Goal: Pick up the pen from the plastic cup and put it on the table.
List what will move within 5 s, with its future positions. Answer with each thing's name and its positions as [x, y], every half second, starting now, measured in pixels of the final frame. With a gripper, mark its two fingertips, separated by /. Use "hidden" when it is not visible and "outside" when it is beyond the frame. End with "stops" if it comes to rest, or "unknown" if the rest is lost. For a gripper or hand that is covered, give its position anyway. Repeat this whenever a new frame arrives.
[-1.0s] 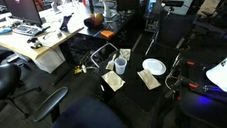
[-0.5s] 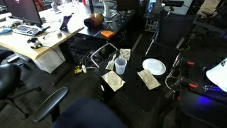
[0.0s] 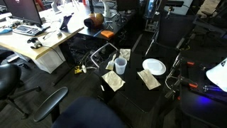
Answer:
gripper: [151, 13]/[154, 18] [136, 29]/[143, 36] [131, 37]/[140, 44] [126, 37]/[136, 44] [121, 42]/[133, 49] [119, 48]/[130, 54] [117, 51]/[127, 58] [117, 56]/[124, 60] [117, 59]/[124, 63] [118, 61]/[124, 64] [118, 62]/[123, 65]

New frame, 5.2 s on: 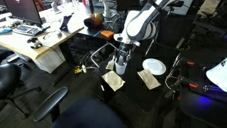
black and white pen: [120, 65] [119, 65] [118, 59] [118, 52] [122, 48] [130, 48] [141, 55] [142, 64] [143, 72] [140, 78] [137, 83]
gripper: [117, 63]/[122, 66] [116, 65]/[118, 66] [115, 62]/[117, 63] [115, 53]/[117, 54] [119, 45]/[121, 46] [129, 44]/[130, 46] [138, 52]/[139, 53] [142, 60]/[144, 61] [140, 69]/[141, 70] [136, 77]/[137, 78] [136, 82]/[137, 83]

